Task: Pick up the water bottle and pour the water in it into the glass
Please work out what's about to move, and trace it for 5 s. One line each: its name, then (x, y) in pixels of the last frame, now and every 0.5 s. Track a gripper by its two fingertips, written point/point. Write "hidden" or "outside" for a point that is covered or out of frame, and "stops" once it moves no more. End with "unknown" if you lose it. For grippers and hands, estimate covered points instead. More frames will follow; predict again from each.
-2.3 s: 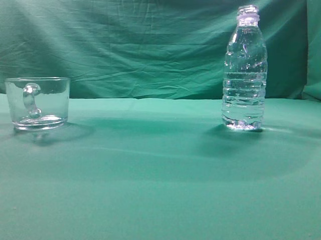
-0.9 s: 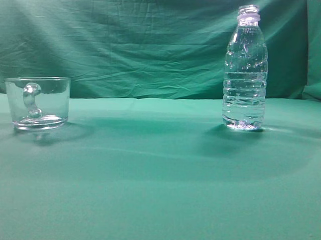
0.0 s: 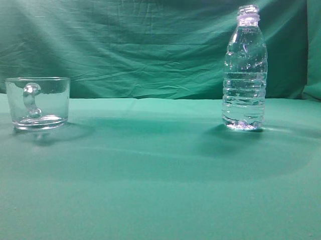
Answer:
clear plastic water bottle: (245, 71) (245, 71) (245, 71) (244, 71) (222, 61) (181, 39) (142, 25) (115, 48) (94, 64) (94, 55) (94, 52)
robot's right gripper: (300, 94)/(307, 92) (237, 100)/(268, 92) (212, 98)/(236, 94) (212, 96)/(227, 92) (206, 96)/(216, 91) (181, 47)/(192, 40) (153, 55)/(161, 44) (130, 67)/(134, 56) (130, 56)/(131, 44) (132, 42)/(130, 29) (131, 35)/(128, 22)

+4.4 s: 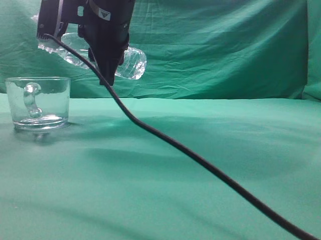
clear plastic water bottle: (94, 56) (94, 52) (95, 52) (98, 55) (100, 58) (143, 37) (193, 12) (236, 8) (270, 27) (260, 60) (257, 71)
robot's right gripper: (131, 43)/(130, 30) (131, 35)/(128, 22) (132, 34)/(129, 22) (133, 34)/(130, 21) (137, 51)/(138, 39) (138, 12)/(150, 4) outside (255, 47)/(266, 42) (234, 83)/(242, 77) (222, 105)/(229, 99) (215, 110)/(233, 95)

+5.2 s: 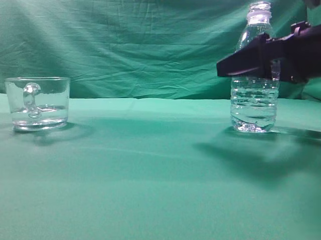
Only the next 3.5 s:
robot's right gripper: (217, 93)/(237, 78) (260, 9)/(277, 1) outside outside outside outside outside outside

